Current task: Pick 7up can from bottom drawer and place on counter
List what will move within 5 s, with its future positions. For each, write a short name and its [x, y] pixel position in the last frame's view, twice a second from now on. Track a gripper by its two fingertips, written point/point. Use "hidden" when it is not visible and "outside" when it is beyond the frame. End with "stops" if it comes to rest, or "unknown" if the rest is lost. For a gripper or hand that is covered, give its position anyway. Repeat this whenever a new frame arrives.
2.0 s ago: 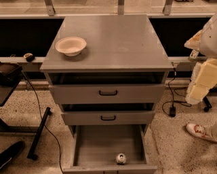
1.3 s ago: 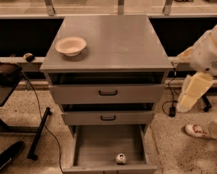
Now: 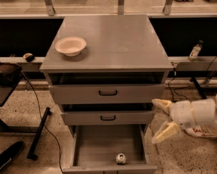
robot gripper: [152, 101]/[153, 141] [149, 111]/[151, 151] [148, 117]/[151, 157] [147, 122]/[153, 161] [147, 126]/[154, 166] [140, 129]/[142, 165] [137, 130]/[137, 165] [132, 133]/[132, 165] [124, 139]/[123, 164] [124, 142]/[123, 165] [124, 144]/[122, 167]

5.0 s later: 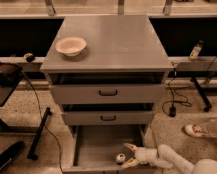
7up can: [121, 159] [121, 159] [120, 159] [119, 159] [119, 159] [124, 156] [132, 152] [138, 147] [141, 142] [133, 136] [122, 126]
robot gripper: [124, 144]/[122, 167] [120, 150]/[119, 162] [117, 151]/[117, 163] [116, 152]/[116, 164] [116, 152]/[116, 164] [121, 148]/[120, 160] [130, 143]/[130, 157] [135, 138]/[137, 152] [139, 133]/[141, 148] [129, 127]/[133, 142] [115, 116]/[120, 133]

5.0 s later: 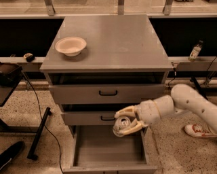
7up can: [122, 126] [123, 109] [122, 102] [123, 76] [130, 63] [141, 58] [152, 64] [147, 61] [144, 50] [142, 41] [136, 40]
robot gripper: [115, 116]/[120, 133] [115, 97]/[120, 114] [113, 91]/[118, 107] [112, 65]/[116, 78] [117, 50]/[120, 63] [129, 43]/[128, 57] [141, 49]/[137, 64] [136, 45]/[132, 60] [136, 34]/[132, 46] [137, 24]/[131, 32] [131, 24]/[126, 28]

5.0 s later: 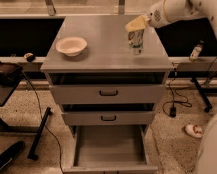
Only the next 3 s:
7up can: [136, 40] [132, 47] [130, 50] stops
robot gripper: [131, 24]/[126, 28] [127, 31]/[123, 35] [125, 33]/[122, 37] [125, 33]/[121, 37] [125, 32]/[120, 38] [126, 31]/[118, 39] [129, 29]/[120, 38]

